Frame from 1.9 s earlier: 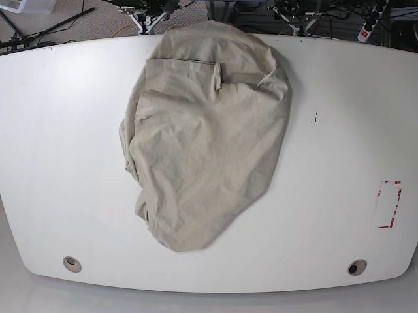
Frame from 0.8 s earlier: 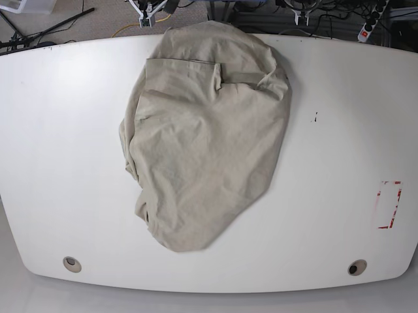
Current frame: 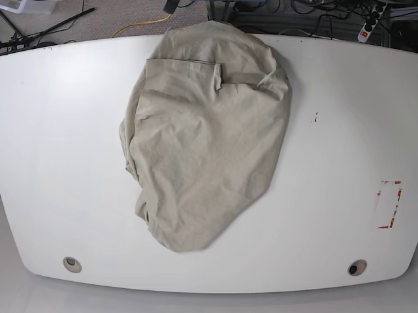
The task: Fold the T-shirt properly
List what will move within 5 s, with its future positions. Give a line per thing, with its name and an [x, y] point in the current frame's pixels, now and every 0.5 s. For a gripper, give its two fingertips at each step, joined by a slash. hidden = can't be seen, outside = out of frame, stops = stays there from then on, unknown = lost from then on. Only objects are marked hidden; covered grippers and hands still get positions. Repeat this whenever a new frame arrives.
robot's left gripper: outside outside [352, 22]/[327, 18] [349, 41]/[324, 39] [353, 48]/[321, 46] [354, 62]/[322, 61] [355, 67]/[323, 66] [355, 74]/[323, 73] stops
robot's right gripper: outside outside [139, 9]/[131, 10] [123, 74]/[115, 75] [132, 124]/[116, 130] [132, 156]/[112, 163] [137, 186]/[118, 191] [144, 162]/[124, 168] [146, 146]/[126, 152] [151, 144]/[132, 150] [154, 143]/[135, 149]

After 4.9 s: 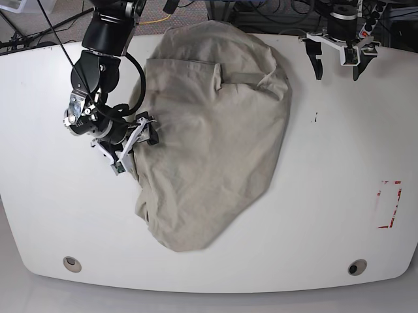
beige T-shirt: [206, 129] [206, 129] [206, 129] [207, 130] [196, 138] [190, 147] [190, 148] [191, 148] [192, 148] [196, 147] [210, 152]
robot's left gripper: [355, 76]/[323, 75] [355, 77]/[323, 76] [355, 79]/[323, 79] [354, 79]/[322, 79] [327, 82]/[294, 79] [288, 77]/[255, 67] [250, 79]/[220, 64] [244, 73]/[217, 56] [237, 84]/[233, 82] [254, 98]/[254, 98] [315, 140]/[313, 139]
robot's right gripper: [154, 141]/[135, 147] [161, 142]/[143, 147] [161, 146]/[143, 151] [151, 153]/[150, 153] [141, 213]/[140, 214] [160, 274]/[159, 274] [173, 280]/[172, 281] [164, 279]/[163, 280] [161, 279]/[160, 279] [160, 279]/[159, 280] [151, 279]/[150, 279]

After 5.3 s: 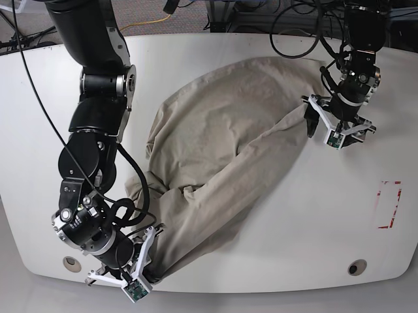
beige T-shirt: [218, 156] [220, 154] [221, 153] [221, 153] [220, 154] [221, 153] [221, 153] [221, 152] [223, 153] [223, 162] [209, 183]
robot's left gripper: [336, 148]/[312, 138] [322, 106]/[300, 94] [330, 90]/[308, 81] [324, 84]/[303, 75] [313, 84]/[292, 74] [335, 75]/[314, 70] [325, 76]/[307, 73] [313, 83]/[296, 79] [300, 78]/[298, 77] [341, 113]/[339, 112] [379, 179]/[376, 178]
robot's right gripper: [151, 279]/[150, 279] [153, 278]/[152, 278] [154, 269]/[153, 270] [154, 269]/[153, 269] [155, 269]/[154, 269] [155, 269]/[154, 269] [155, 269]/[154, 269] [156, 261]/[155, 262] [156, 261]/[155, 262] [148, 270]/[147, 271] [140, 309]/[139, 309]

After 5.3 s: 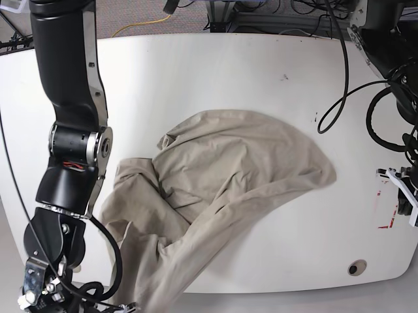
beige T-shirt: [201, 196] [197, 197] [199, 196] [199, 196] [199, 196] [199, 194] [203, 194] [233, 212] [263, 247] [278, 277] [248, 246]
robot's left gripper: [403, 215]/[400, 214] [368, 192]/[345, 187] [339, 183]/[321, 184] [326, 188]/[311, 194] [305, 191]/[291, 198] [294, 192]/[289, 194] [303, 189]/[302, 189] [348, 222]/[348, 222] outside outside [401, 249]/[401, 249]
robot's right gripper: outside outside [132, 307]/[131, 307] [132, 302]/[131, 302] [132, 302]/[131, 302] [133, 292]/[133, 293] [125, 296]/[124, 296] outside outside outside [74, 302]/[73, 302]

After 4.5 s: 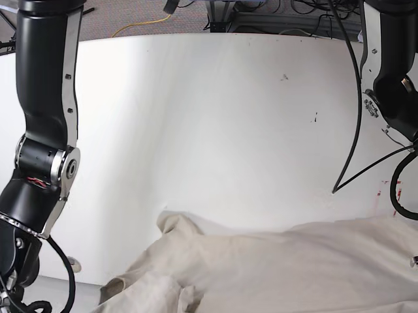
beige T-shirt: [278, 277] [248, 246] [229, 196] [233, 180] [238, 165] [244, 156] [247, 154] stops
robot's left gripper: outside [401, 249]/[401, 249] [382, 186]/[381, 186] [385, 135]/[384, 135] [383, 109]/[382, 109] [388, 107]/[388, 107] [392, 108]/[384, 105] [392, 111]/[383, 108] [396, 113]/[378, 107] [411, 105]/[393, 102] [399, 98]/[382, 97]
robot's right gripper: outside [74, 302]/[73, 302] [82, 241]/[81, 242] [89, 174]/[88, 174] [98, 128]/[97, 128] [109, 117]/[108, 117] [119, 111]/[101, 107] [130, 97]/[112, 93] [133, 99]/[128, 98] [130, 98]/[129, 98] [137, 98]/[137, 98]

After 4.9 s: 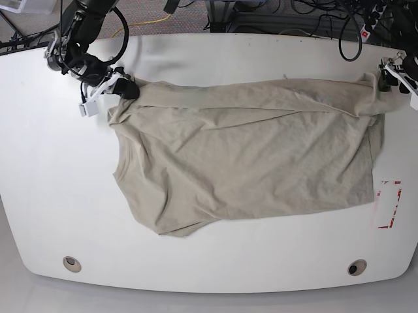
beige T-shirt: [247, 152] [247, 152] [247, 152] [242, 150] [242, 148] [244, 146] stops
robot's left gripper: [402, 96]/[385, 94] [383, 101]/[366, 99] [365, 109]/[363, 109] [370, 105]/[370, 104] [387, 94]/[386, 93] [377, 76]/[370, 73] [383, 81]/[367, 71] [394, 97]/[378, 88] [402, 113]/[387, 106] [403, 106]/[388, 102] [378, 97]/[365, 94]
robot's right gripper: [133, 97]/[133, 97] [136, 98]/[136, 98] [132, 99]/[131, 99] [117, 100]/[117, 100] [116, 100]/[116, 100] [116, 100]/[115, 100] [122, 99]/[121, 99] [122, 102]/[121, 102] stops

